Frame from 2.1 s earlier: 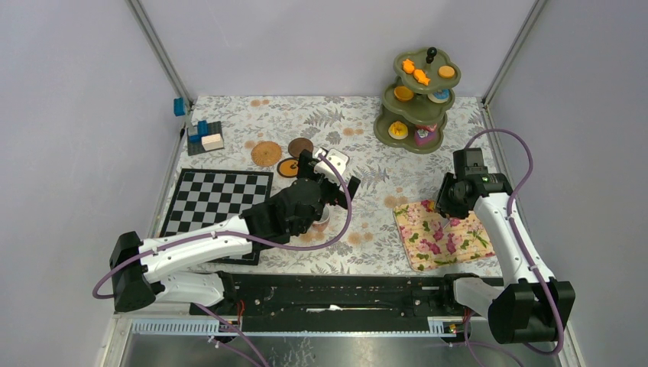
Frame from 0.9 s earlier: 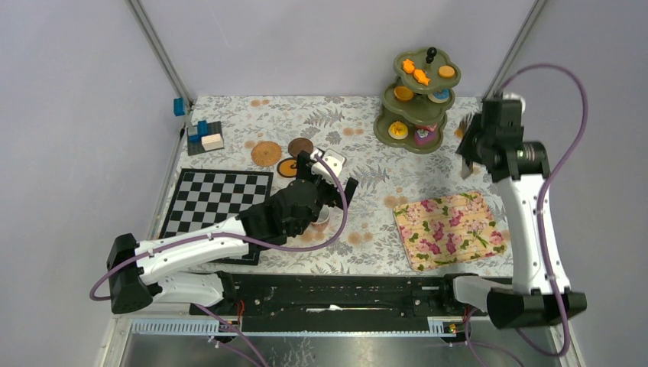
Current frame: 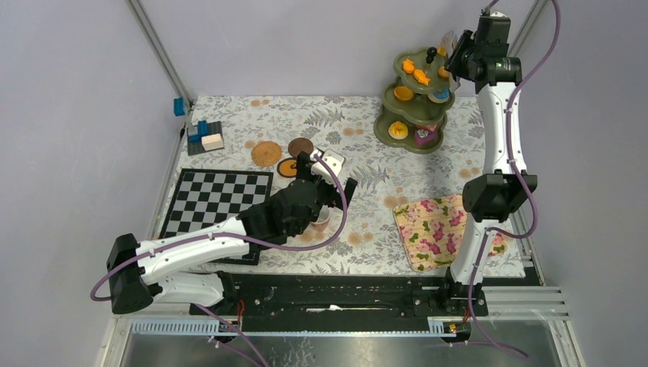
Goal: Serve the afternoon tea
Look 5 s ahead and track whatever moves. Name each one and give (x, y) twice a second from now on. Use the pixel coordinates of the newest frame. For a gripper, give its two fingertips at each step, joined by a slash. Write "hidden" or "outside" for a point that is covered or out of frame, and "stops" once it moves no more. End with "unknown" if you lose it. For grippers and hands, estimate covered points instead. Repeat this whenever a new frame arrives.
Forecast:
metal tongs: (452, 59) (447, 64) (466, 77) (448, 167) (428, 229) (408, 241) (404, 229) stops
robot's left gripper: (322, 163)/(353, 180) (322, 163)/(353, 180) (322, 163)/(353, 180) (323, 164)/(354, 181) (323, 166)/(354, 183) (322, 165)/(353, 182) (320, 165)/(351, 180) (317, 155)/(350, 167) (275, 135)/(302, 128) (300, 145)/(309, 141) (312, 145)/(319, 140)
robot's right gripper: (447, 64)/(454, 67) (440, 69)/(452, 74) (460, 79)/(473, 83) (444, 207)/(455, 212) (417, 233)/(431, 237) (407, 238)/(422, 246) (400, 232)/(423, 245) (399, 210)/(426, 222) (372, 187)/(398, 193) (376, 190)/(402, 194) (383, 191)/(408, 195)

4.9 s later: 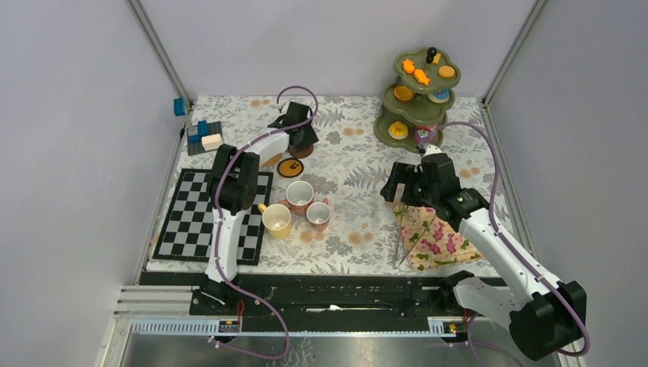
dark brown coaster: (301, 148) (347, 153) (368, 155) (371, 148) stops
small pink cup: (318, 215) (318, 215) (318, 215) (318, 215) (318, 215) (318, 215) (321, 218) (330, 207) (350, 173) (369, 138) (370, 136)
robot's left gripper: (309, 144)/(317, 140) (354, 153)/(363, 149) (371, 146)/(381, 141) (362, 139)/(375, 134) (333, 106)/(356, 102) (281, 122)/(311, 124) (279, 127)/(309, 128) (279, 125)/(308, 126) (280, 127)/(310, 128) (283, 130)/(312, 131) (284, 131)/(313, 132)
robot's right gripper: (382, 191)/(408, 195) (389, 192)/(415, 196) (394, 195)/(421, 200) (394, 196)/(421, 200) (382, 191)/(405, 195) (330, 211)/(351, 211) (324, 216)/(337, 215) (344, 215)/(344, 215) (382, 165)/(382, 165) (383, 133)/(383, 133) (380, 133)/(380, 133)

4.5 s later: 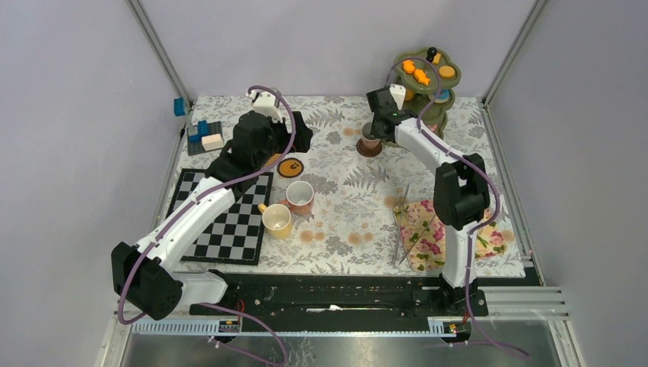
orange coaster with black rim: (290, 167) (290, 167) (290, 167) (290, 167) (290, 167) (290, 167) (290, 167) hidden hidden hidden (338, 169)
robot's left gripper: (283, 130)/(312, 131) (284, 131)/(313, 132) (284, 132)/(313, 133) (275, 143)/(301, 135) (280, 165)/(301, 154) (304, 171)/(325, 159) (289, 166)/(314, 158) (276, 157)/(300, 150) (274, 166)/(299, 158) (307, 172)/(330, 164) (324, 172)/(345, 163)
robot's right gripper: (383, 133)/(383, 133) (380, 133)/(380, 133) (377, 133)/(381, 134) (371, 121)/(390, 123) (376, 163)/(404, 164) (380, 168)/(408, 169) (377, 177)/(404, 178) (375, 176)/(402, 178) (376, 180)/(402, 182) (376, 180)/(402, 182) (370, 186)/(395, 188)

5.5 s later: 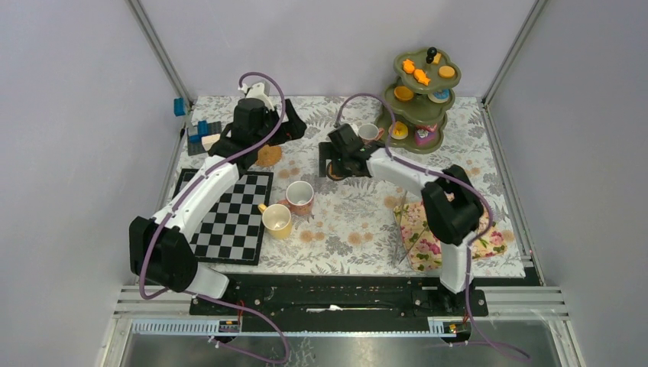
orange coaster with black rim: (338, 169) (338, 170) (338, 170) (340, 171) (341, 171) (340, 171) (342, 171) (363, 174) (389, 171) stops
robot's right gripper: (323, 173)/(349, 173) (327, 172)/(352, 172) (327, 169)/(352, 169) (331, 167)/(353, 169) (341, 176)/(363, 177) (330, 168)/(355, 166) (331, 169)/(354, 166) (351, 172)/(373, 172) (379, 166)/(401, 169) (379, 163)/(404, 164) (303, 180)/(329, 176)

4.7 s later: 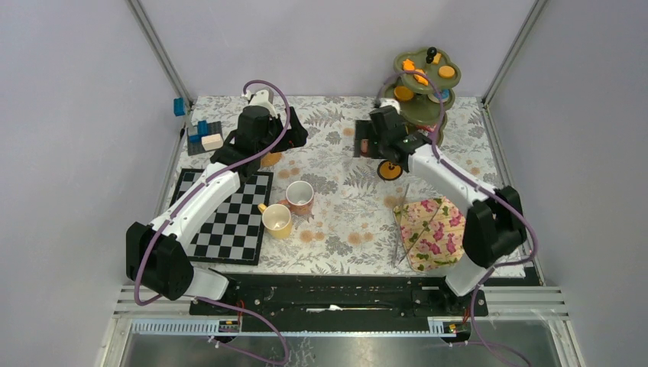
tan woven coaster: (266, 153) (266, 153) (266, 153) (266, 153) (266, 153) (266, 153) (266, 153) (266, 153) (275, 147) (287, 138) (296, 133)
large pink mug: (300, 197) (300, 197) (303, 197) (355, 175) (390, 161) stops
robot's left gripper: (279, 137)/(306, 132) (269, 133)/(297, 127) (269, 133)/(297, 127) (269, 133)/(297, 127) (270, 133)/(297, 127) (271, 134)/(298, 127) (272, 136)/(299, 130) (245, 155)/(266, 140) (253, 164)/(266, 151) (282, 144)/(294, 136) (270, 140)/(287, 129)
robot's right gripper: (358, 150)/(385, 150) (300, 193)/(324, 189) (315, 190)/(317, 189) (373, 169)/(373, 169) (408, 158)/(408, 158) (404, 156)/(406, 156) (390, 144)/(415, 148) (384, 169)/(410, 172) (387, 180)/(413, 182) (388, 186)/(413, 188) (387, 187)/(413, 188)

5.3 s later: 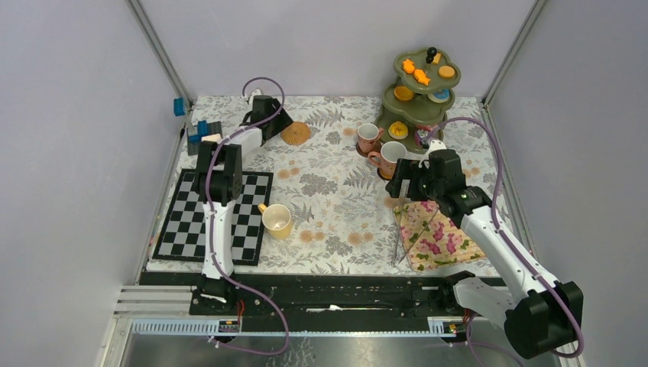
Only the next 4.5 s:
tan woven coaster: (296, 133) (325, 137) (332, 139) (341, 135) (348, 131) (348, 130) (348, 130) (348, 130) hidden (348, 130)
yellow mug: (276, 220) (276, 220) (276, 220) (276, 220) (276, 220) (276, 220) (276, 220) (285, 214) (318, 165) (339, 129)
robot's left gripper: (279, 130)/(292, 120) (315, 133)/(326, 125) (309, 147)/(323, 135) (329, 140)/(340, 130) (332, 134)/(345, 123) (271, 99)/(292, 87) (253, 126)/(279, 117) (251, 129)/(278, 120) (249, 127)/(277, 120) (255, 128)/(284, 123)
robot's right gripper: (387, 187)/(413, 188) (387, 187)/(412, 189) (386, 190)/(411, 193) (386, 189)/(411, 192) (385, 189)/(410, 192) (339, 192)/(364, 190) (284, 208)/(307, 202) (295, 211)/(295, 211) (335, 159)/(335, 159) (348, 111)/(348, 111)

